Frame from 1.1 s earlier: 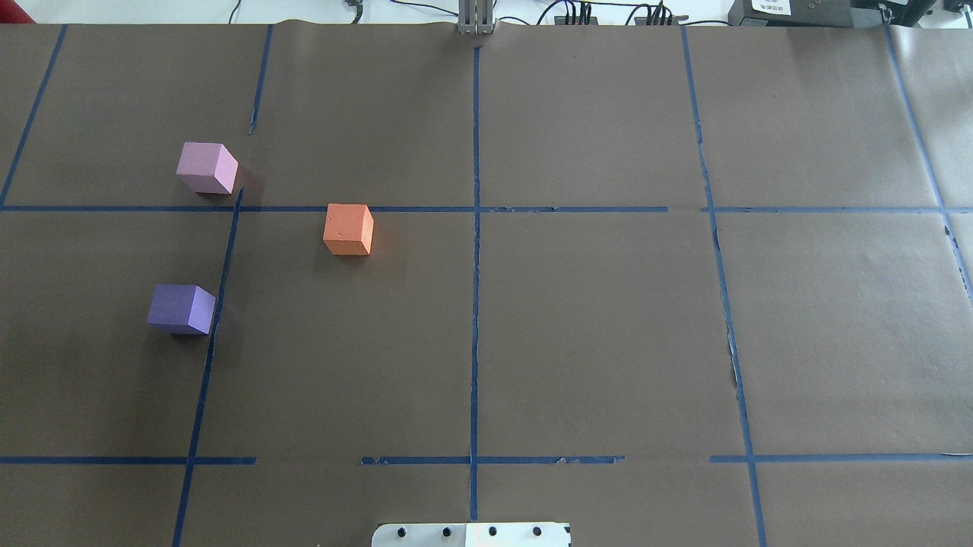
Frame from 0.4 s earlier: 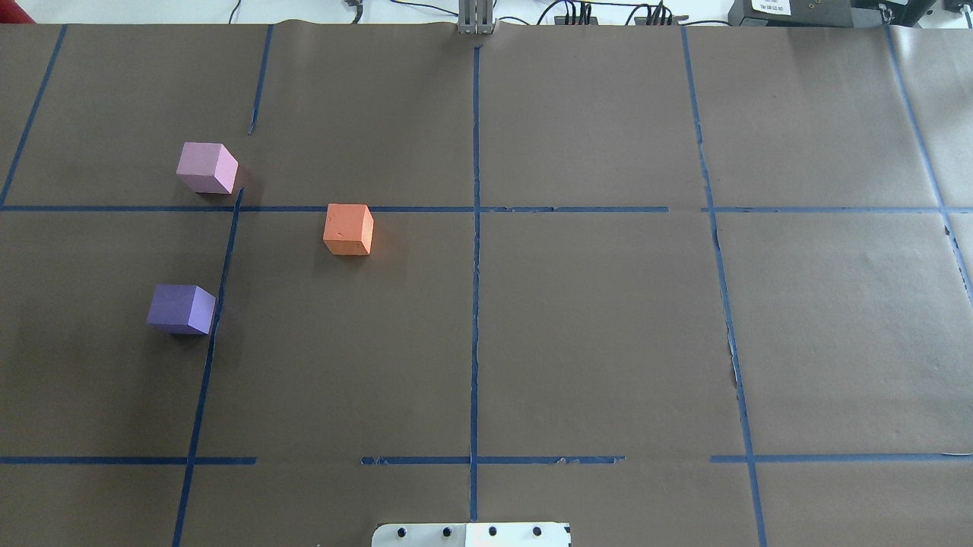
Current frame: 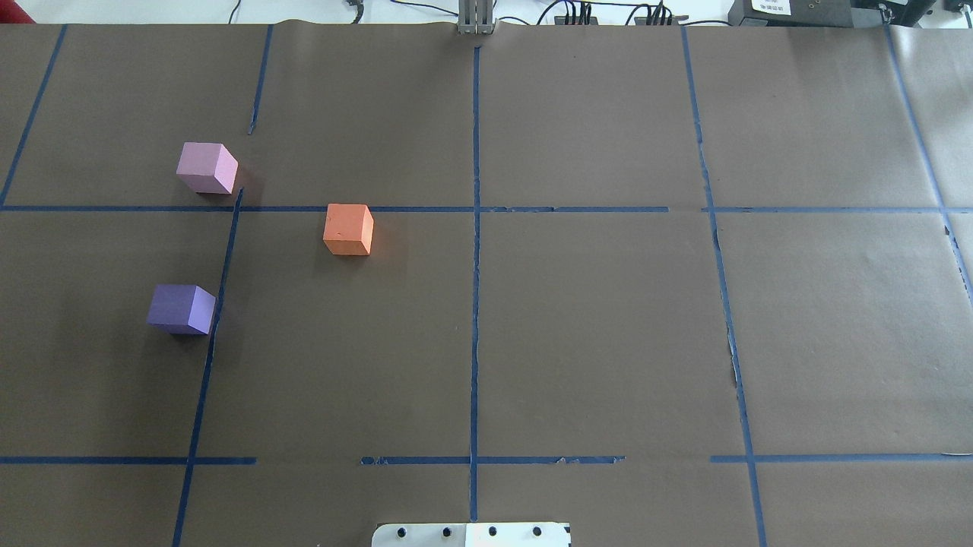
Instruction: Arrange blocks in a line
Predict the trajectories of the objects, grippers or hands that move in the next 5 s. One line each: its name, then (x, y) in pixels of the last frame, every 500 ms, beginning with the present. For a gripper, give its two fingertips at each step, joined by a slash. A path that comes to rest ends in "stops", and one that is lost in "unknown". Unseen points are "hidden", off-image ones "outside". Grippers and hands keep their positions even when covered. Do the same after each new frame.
orange block: (348, 229) (348, 229) (348, 229) (348, 229) (348, 229) (348, 229) (322, 227) (250, 220) (206, 222) (191, 234) (189, 236)
robot's left gripper: outside outside/(25, 135) (180, 144)/(232, 148) (293, 190)/(347, 187) (319, 218)/(373, 214) (322, 236)/(375, 233) (327, 233)/(360, 231) (238, 213)/(269, 211) (185, 232)/(216, 232) (168, 239)/(211, 239) (120, 194)/(178, 192)

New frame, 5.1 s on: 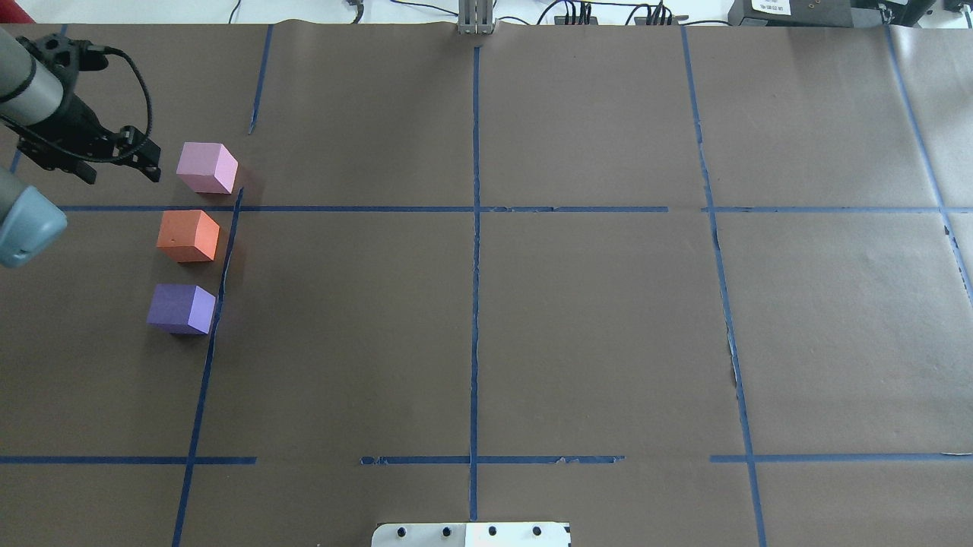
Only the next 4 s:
robot's left gripper: (95, 178)/(155, 178) outside outside outside outside outside stops

